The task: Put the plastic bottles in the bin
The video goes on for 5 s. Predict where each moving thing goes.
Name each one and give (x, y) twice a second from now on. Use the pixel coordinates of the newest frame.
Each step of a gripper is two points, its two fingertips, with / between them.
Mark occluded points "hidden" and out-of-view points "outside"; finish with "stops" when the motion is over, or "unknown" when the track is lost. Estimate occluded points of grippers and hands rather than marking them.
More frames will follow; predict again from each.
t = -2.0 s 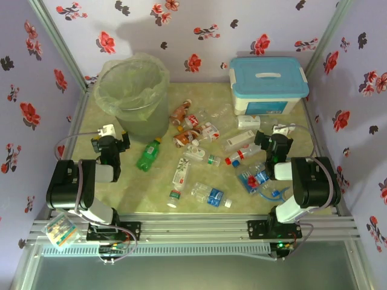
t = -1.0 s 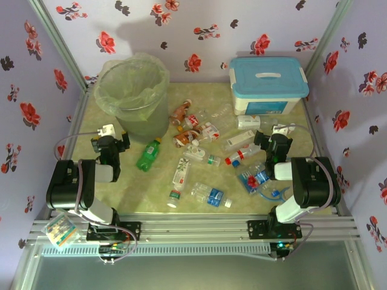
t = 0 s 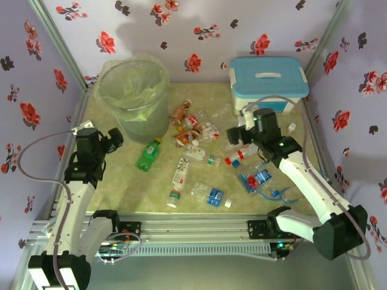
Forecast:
blue-label bottle with white cap: (210, 196) (210, 196) (210, 196) (212, 193) (218, 166) (191, 124) (183, 125) (177, 121) (155, 99) (134, 78) hidden
robot's left gripper: (93, 143)/(114, 132) (106, 149)/(124, 137) (108, 148)/(126, 136) (108, 147)/(125, 134) (101, 139)/(117, 124) (148, 118)/(163, 116) (176, 116)/(188, 117) (181, 114)/(189, 115) (170, 100)/(178, 100) (115, 52)/(126, 48) (125, 87)/(136, 85)
robot's right gripper: (232, 130)/(254, 123) (213, 189)/(222, 168) (214, 205)/(219, 185) (214, 202)/(216, 188) (212, 170)/(219, 159) (183, 134)/(191, 128) (177, 135)/(182, 130) (176, 135)/(179, 130) (186, 130)/(193, 120) (207, 134)/(221, 126) (214, 137)/(232, 131)

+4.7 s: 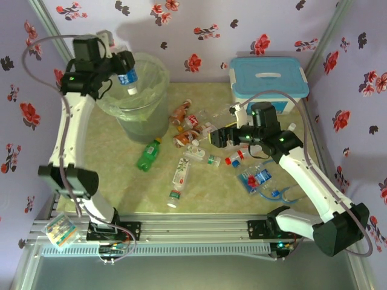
clear bottle with red cap: (248, 151) (248, 151) (248, 151) (248, 151) (248, 151) (248, 151) (248, 151) (248, 151) (247, 150) (247, 146) (240, 138)
robot's left gripper: (118, 60)/(129, 57) (129, 91)/(140, 90) (133, 104)/(144, 103) (131, 104)/(147, 104) (126, 94)/(145, 95) (114, 76)/(139, 78) (111, 84)/(137, 86) (123, 97)/(148, 99) (130, 110)/(155, 113) (137, 110)/(162, 114) (151, 108)/(175, 114)
robot's right gripper: (210, 135)/(226, 128) (216, 137)/(234, 131) (217, 139)/(235, 133) (223, 139)/(242, 134) (248, 149)/(269, 150) (251, 158)/(268, 160) (253, 155)/(269, 160) (258, 135)/(267, 148) (256, 137)/(264, 148) (257, 138)/(262, 147) (260, 124)/(265, 132)

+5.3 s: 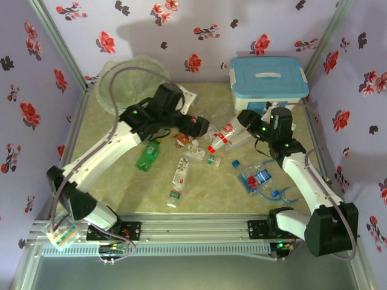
clear bottle with red cap: (228, 132) (215, 127) (211, 121) (208, 114) (194, 101) (146, 68) (137, 73) (141, 95) (139, 121) stops
robot's left gripper: (185, 115)/(206, 124) (208, 121)/(227, 128) (215, 123)/(227, 128) (215, 122)/(225, 126) (200, 105)/(210, 108) (137, 65)/(149, 66) (136, 76)/(145, 74) (138, 95)/(153, 91) (136, 95)/(156, 90) (132, 88)/(152, 85) (124, 86)/(149, 86)
robot's right gripper: (240, 114)/(245, 120) (225, 108)/(230, 112) (224, 105)/(229, 109) (224, 105)/(231, 110) (238, 112)/(248, 117) (239, 121)/(249, 127) (240, 125)/(252, 130) (240, 127)/(252, 132) (241, 127)/(254, 132) (249, 129)/(263, 139) (251, 129)/(263, 143)

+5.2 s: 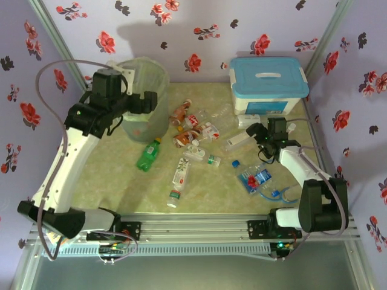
square bottle with cream label: (241, 140) (241, 140) (241, 140) (242, 140) (243, 141) (243, 143) (240, 139) (236, 130) (232, 122) (227, 118) (223, 117)
clear bottle with white label: (256, 121) (256, 121) (256, 121) (256, 121) (256, 120) (256, 120) (256, 122) (255, 125) (255, 128) (257, 134) (260, 143)
robot's left gripper: (127, 93)/(152, 96) (145, 124)/(168, 127) (146, 125)/(169, 128) (146, 124)/(170, 127) (149, 123)/(172, 126) (152, 123)/(174, 126) (152, 122)/(175, 125) (155, 121)/(177, 125) (189, 123)/(208, 129) (204, 125)/(222, 130) (208, 128)/(223, 132)
robot's right gripper: (252, 131)/(263, 146) (244, 130)/(256, 145) (242, 128)/(255, 142) (244, 131)/(254, 141) (248, 129)/(256, 138) (244, 131)/(257, 144) (243, 135)/(253, 145) (247, 130)/(255, 138) (235, 115)/(241, 122) (220, 109)/(224, 115) (216, 109)/(219, 114)

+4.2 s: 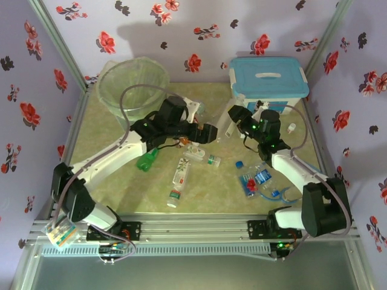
square bottle with cream label: (230, 118) (225, 118) (221, 117) (212, 113) (182, 99) (152, 84) hidden hidden hidden hidden hidden
clear bottle with white label: (255, 129) (258, 138) (261, 147) (263, 153) stops
robot's left gripper: (198, 126)/(216, 132) (207, 125)/(225, 131) (210, 129)/(221, 132) (207, 126)/(217, 129) (161, 80)/(172, 81) (131, 81)/(143, 81) (131, 96)/(147, 97) (131, 95)/(148, 96) (124, 90)/(143, 92) (125, 107)/(147, 110) (131, 116)/(152, 120)
robot's right gripper: (229, 109)/(233, 115) (217, 110)/(220, 115) (216, 109)/(219, 115) (231, 101)/(235, 113) (267, 112)/(273, 127) (273, 121)/(280, 138) (273, 122)/(280, 139) (273, 125)/(281, 142) (278, 141)/(289, 160) (274, 144)/(284, 163) (266, 138)/(276, 155)

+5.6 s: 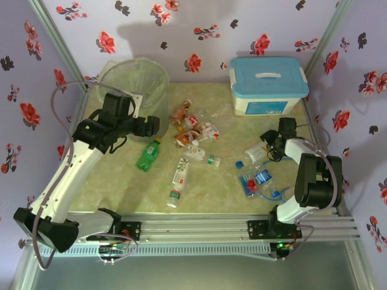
clear bottle with white label: (262, 150) (251, 133) (226, 117) (215, 117) (214, 114) (203, 105) (183, 101) (163, 98) (143, 95) hidden hidden
robot's left gripper: (134, 118)/(156, 122) (148, 114)/(170, 119) (192, 120)/(209, 126) (210, 122)/(226, 128) (214, 123)/(223, 127) (201, 113)/(211, 116) (142, 71)/(155, 71) (138, 90)/(150, 91) (139, 102)/(151, 103) (137, 102)/(155, 104) (136, 97)/(154, 99)
robot's right gripper: (265, 139)/(272, 151) (263, 120)/(269, 130) (226, 104)/(232, 107) (214, 106)/(220, 108) (213, 105)/(221, 108) (239, 99)/(253, 104) (246, 117)/(263, 123) (247, 120)/(265, 126) (247, 121)/(265, 127) (247, 121)/(265, 127) (247, 124)/(265, 130)

